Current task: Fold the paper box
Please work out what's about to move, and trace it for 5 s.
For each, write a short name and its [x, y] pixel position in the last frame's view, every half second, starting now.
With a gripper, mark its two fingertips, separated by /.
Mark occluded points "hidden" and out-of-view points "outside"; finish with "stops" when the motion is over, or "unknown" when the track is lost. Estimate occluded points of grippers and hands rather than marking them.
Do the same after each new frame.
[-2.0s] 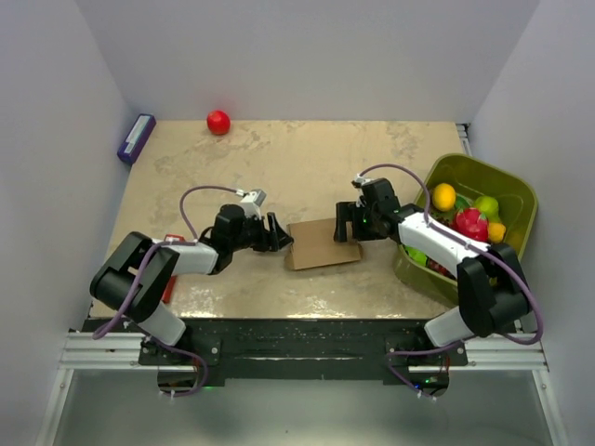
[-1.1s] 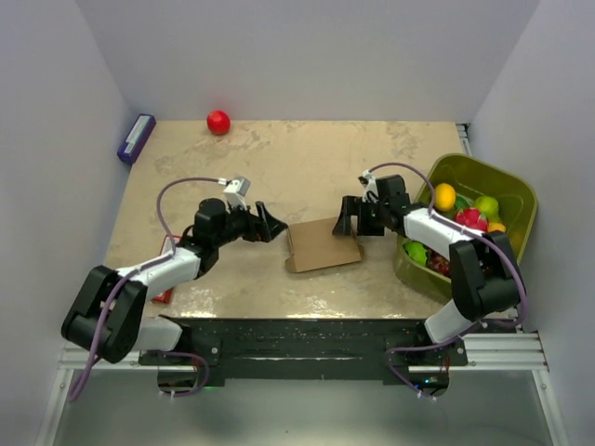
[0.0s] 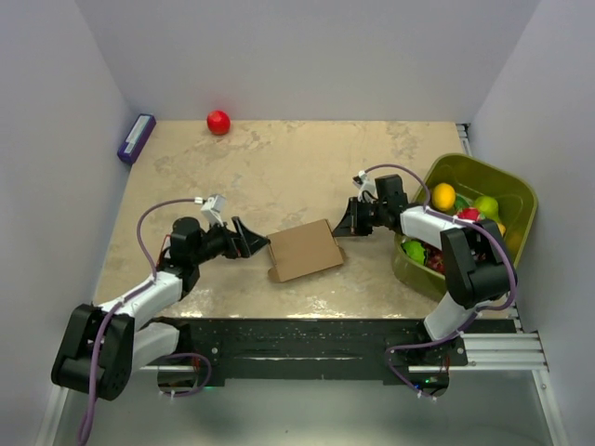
brown cardboard box: [305, 251] [309, 240] [309, 240] [309, 240] [309, 240] [307, 241] [297, 242] [285, 246] [283, 246] [282, 247] [280, 250]
robot's left gripper: [251, 239]/[268, 240] [255, 245]/[270, 243] [266, 242]/[279, 239] [269, 242]/[280, 241] [272, 240]/[280, 239] [272, 238]/[279, 238] [264, 236]/[271, 235] [247, 243]/[256, 242] [249, 244]/[256, 243] [248, 245]/[254, 245] [244, 246]/[256, 245]
robot's right gripper: [333, 234]/[333, 234] [338, 225]/[338, 225] [334, 221]/[344, 223] [330, 221]/[346, 223] [326, 221]/[344, 223] [324, 225]/[345, 226] [314, 228]/[334, 228] [295, 232]/[313, 232] [295, 232]/[310, 233] [294, 232]/[309, 233] [298, 235]/[304, 236]

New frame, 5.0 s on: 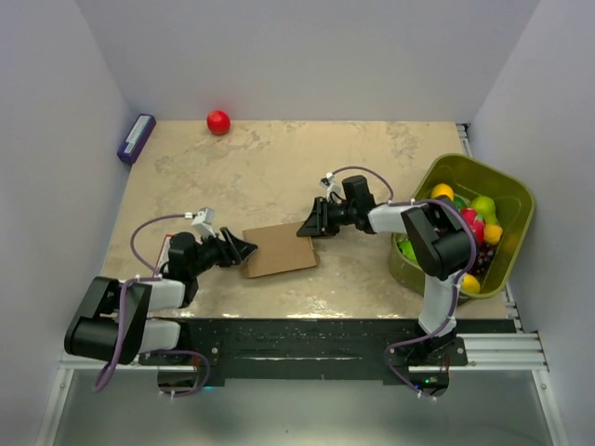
brown cardboard box: [280, 250] [282, 261] [283, 266] [283, 266] [284, 265] [286, 260] stops
robot's left gripper: [244, 246]/[256, 245] [233, 234]/[252, 234] [230, 246]/[249, 243] [229, 251]/[248, 248] [228, 254]/[247, 251] [235, 263]/[251, 257] [248, 261]/[262, 255] [247, 258]/[261, 253] [246, 257]/[260, 249] [252, 257]/[266, 249] [261, 255]/[267, 249]
robot's right gripper: [298, 235]/[304, 236] [301, 242]/[306, 243] [307, 238]/[310, 239] [304, 247]/[314, 248] [307, 244]/[310, 245] [312, 241]/[314, 241] [312, 240]/[314, 240] [314, 238]/[315, 239] [315, 238]/[316, 238] [315, 238]/[316, 238] [315, 236]/[322, 237]

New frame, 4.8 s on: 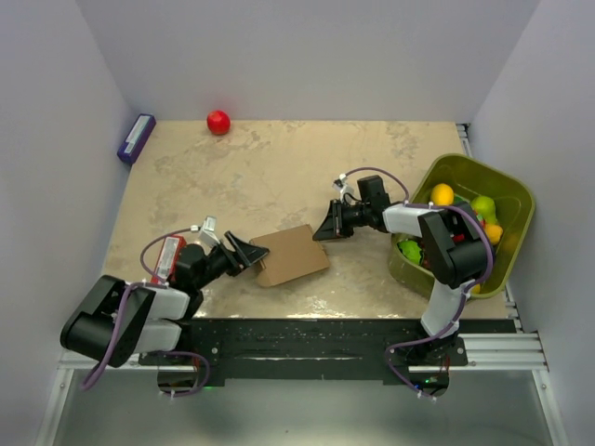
brown cardboard box: [289, 256] [285, 258] [281, 261] [280, 262] [282, 262] [283, 267] [283, 265] [283, 256] [283, 257] [286, 260] [290, 259]
robot's left gripper: [258, 255]/[268, 249] [266, 264]/[271, 257] [256, 262]/[259, 253] [251, 269]/[253, 259] [252, 265]/[253, 256] [253, 269]/[254, 260] [253, 266]/[253, 257] [252, 259]/[251, 250] [251, 255]/[250, 247] [249, 271]/[253, 261] [227, 242]/[241, 237]
robot's right gripper: [315, 237]/[316, 238] [318, 229]/[335, 229] [287, 249]/[306, 223] [274, 307]/[281, 274] [279, 294]/[284, 268] [273, 284]/[279, 263] [273, 280]/[276, 269] [270, 281]/[277, 257] [270, 269]/[275, 256] [286, 274]/[288, 260] [296, 267]/[298, 258]

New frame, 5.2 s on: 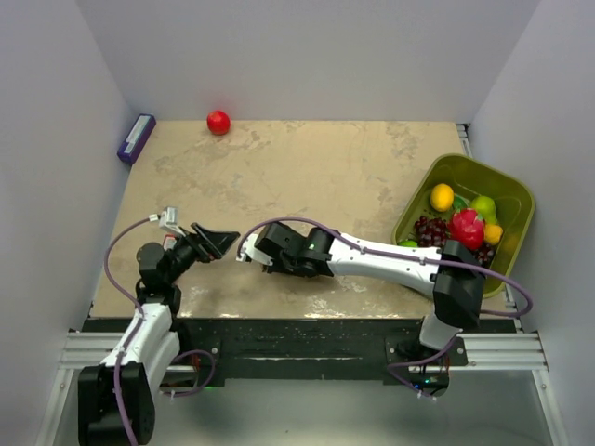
brown cardboard box: hidden hidden [300, 256] [299, 258] [299, 261] [297, 269] [298, 267] [299, 267] [300, 266] [301, 264] [297, 262]
robot's left gripper: [223, 235]/[237, 233] [228, 241]/[242, 236] [240, 252]/[257, 250] [248, 259]/[266, 258] [250, 256]/[268, 255] [244, 242]/[261, 241] [241, 256]/[255, 253] [256, 262]/[269, 257] [254, 265]/[269, 258] [272, 261]/[279, 255] [272, 259]/[275, 252]
robot's right gripper: [295, 264]/[296, 254] [288, 285]/[295, 252] [291, 236]/[314, 212] [321, 243]/[343, 239] [317, 247]/[337, 245] [318, 249]/[321, 249] [322, 247]/[322, 247] [322, 246]/[322, 246] [322, 246]/[322, 246] [323, 245]/[323, 245] [315, 237]/[330, 239]

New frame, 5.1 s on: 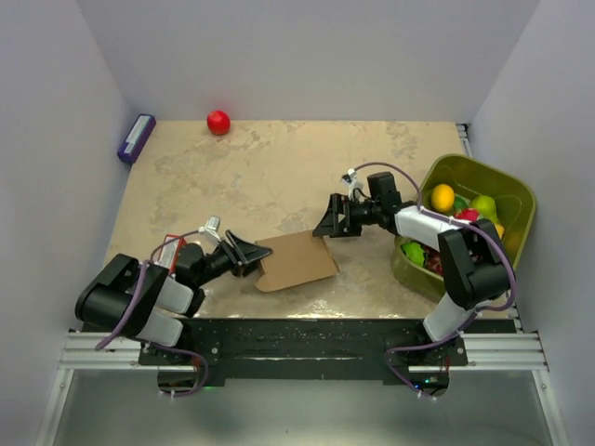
brown cardboard box: [297, 261] [293, 259] [292, 256] [292, 258] [293, 260] [296, 244] [300, 234] [300, 231] [300, 227] stops
robot's left gripper: [268, 256]/[271, 249] [265, 255]/[265, 247] [265, 251]/[263, 244] [267, 256]/[266, 246] [269, 271]/[269, 250] [262, 222]/[272, 219] [240, 221]/[261, 223] [251, 218]/[271, 242] [252, 219]/[272, 247] [260, 223]/[278, 248] [269, 228]/[279, 243]
robot's right gripper: [314, 233]/[329, 235] [309, 225]/[319, 230] [302, 233]/[313, 239] [308, 247]/[314, 254] [309, 245]/[315, 254] [317, 229]/[322, 239] [324, 227]/[329, 240] [324, 224]/[328, 238] [325, 219]/[328, 233] stops

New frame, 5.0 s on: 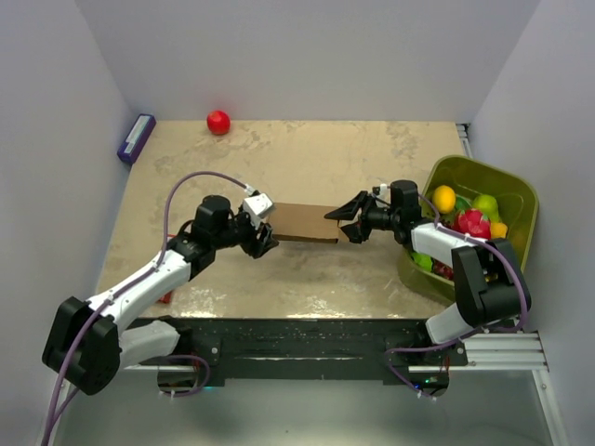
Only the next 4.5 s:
brown cardboard box: [302, 223] [305, 226] [316, 237] [315, 239] [312, 232] [311, 228] [311, 226] [311, 224] [312, 227] [308, 225]
robot's left gripper: [269, 228]/[279, 243] [272, 233]/[279, 241] [283, 248]/[287, 254] [280, 251]/[283, 253] [279, 251]/[280, 253] [264, 233]/[278, 247] [270, 228]/[278, 238] [277, 230]/[277, 230] [278, 232]/[278, 232] [273, 234]/[273, 234]
robot's right gripper: [325, 218]/[328, 232] [326, 220]/[330, 233] [325, 219]/[334, 241] [325, 223]/[336, 248] [328, 225]/[333, 239] [327, 222]/[331, 236] [326, 219]/[330, 234] [326, 214]/[330, 232] [325, 214]/[335, 240] [331, 210]/[343, 236]

